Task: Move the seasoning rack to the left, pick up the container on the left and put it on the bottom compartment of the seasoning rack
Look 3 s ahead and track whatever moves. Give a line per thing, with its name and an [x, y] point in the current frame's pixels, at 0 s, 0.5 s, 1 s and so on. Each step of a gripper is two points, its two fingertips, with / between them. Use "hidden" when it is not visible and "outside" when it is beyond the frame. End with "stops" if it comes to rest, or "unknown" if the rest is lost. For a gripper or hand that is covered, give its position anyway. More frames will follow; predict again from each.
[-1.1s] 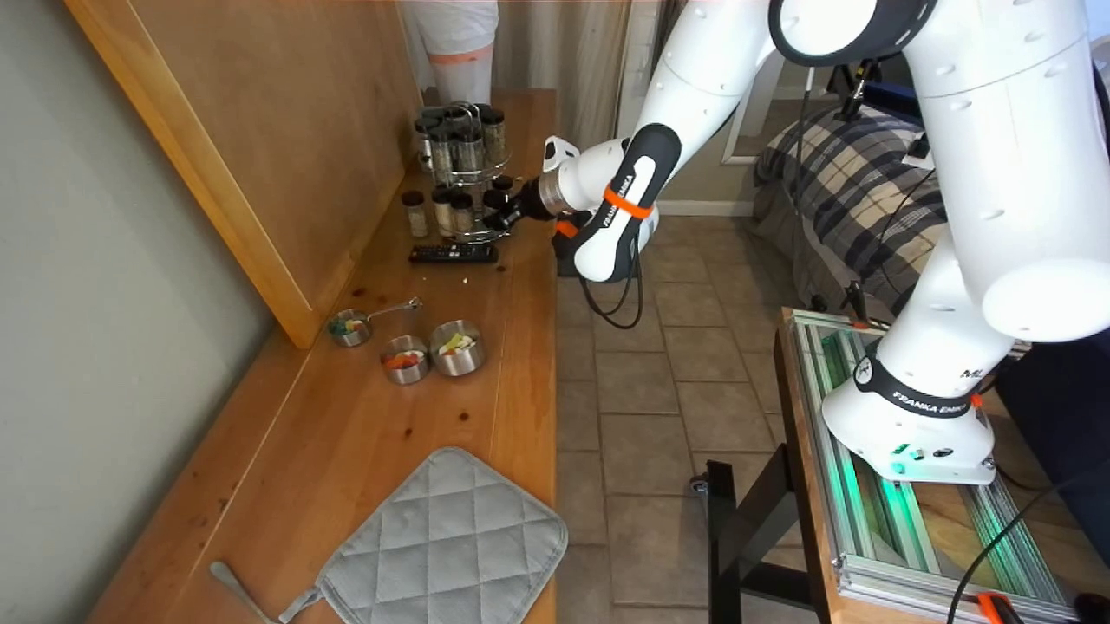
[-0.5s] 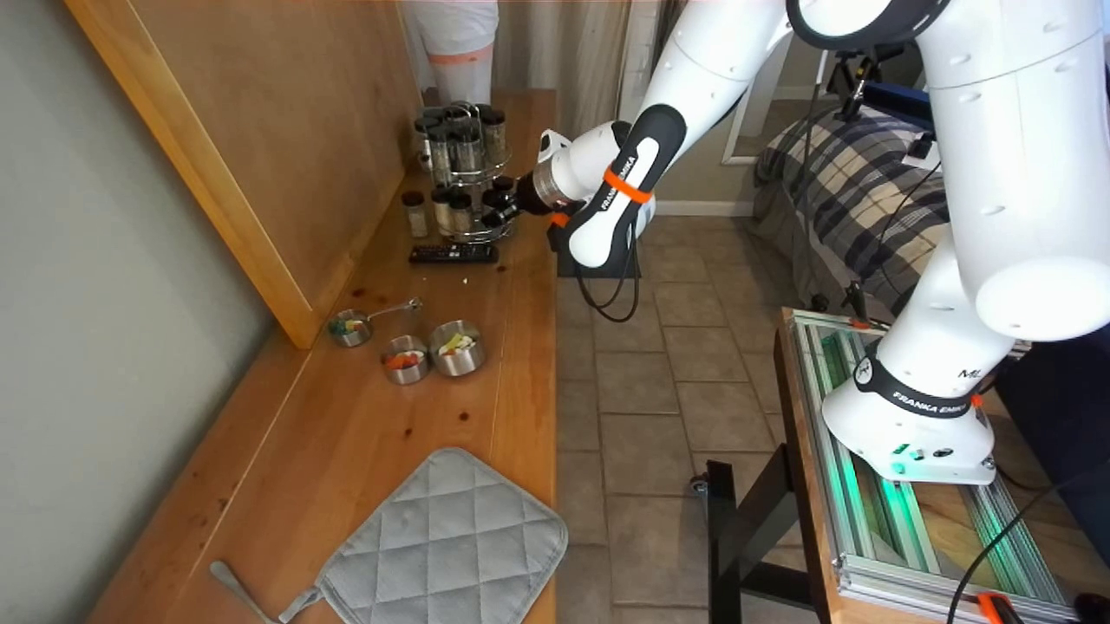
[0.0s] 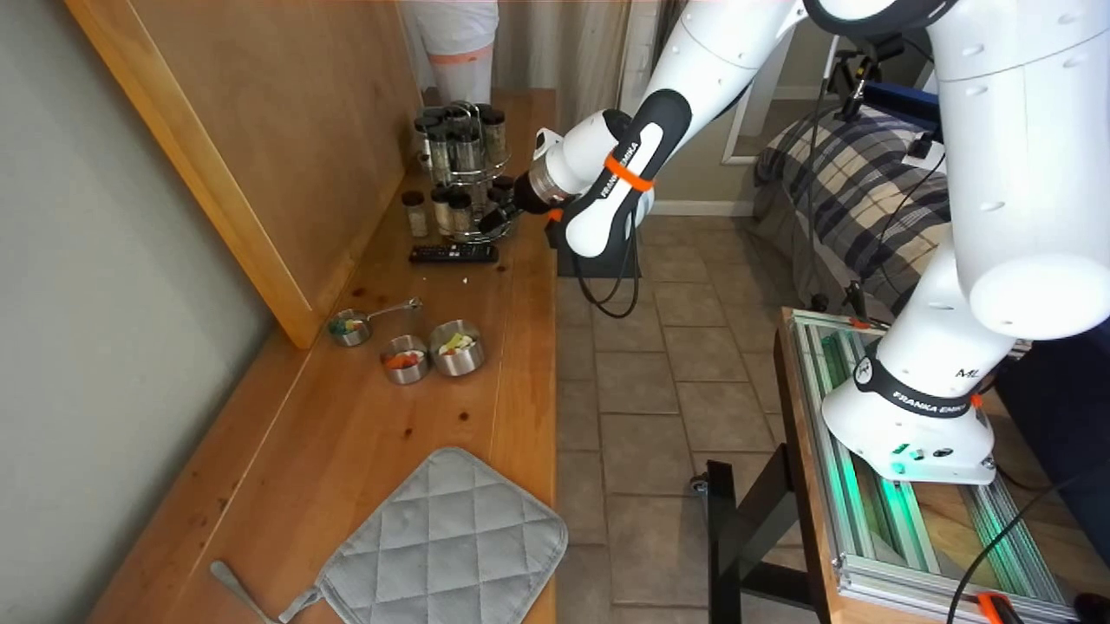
gripper: [509, 213]/[482, 230] [504, 207]/[477, 225] [505, 212]/[479, 230] [514, 217]/[488, 236] [532, 227]/[507, 248] [564, 217]/[543, 243] [591, 178]/[572, 207]

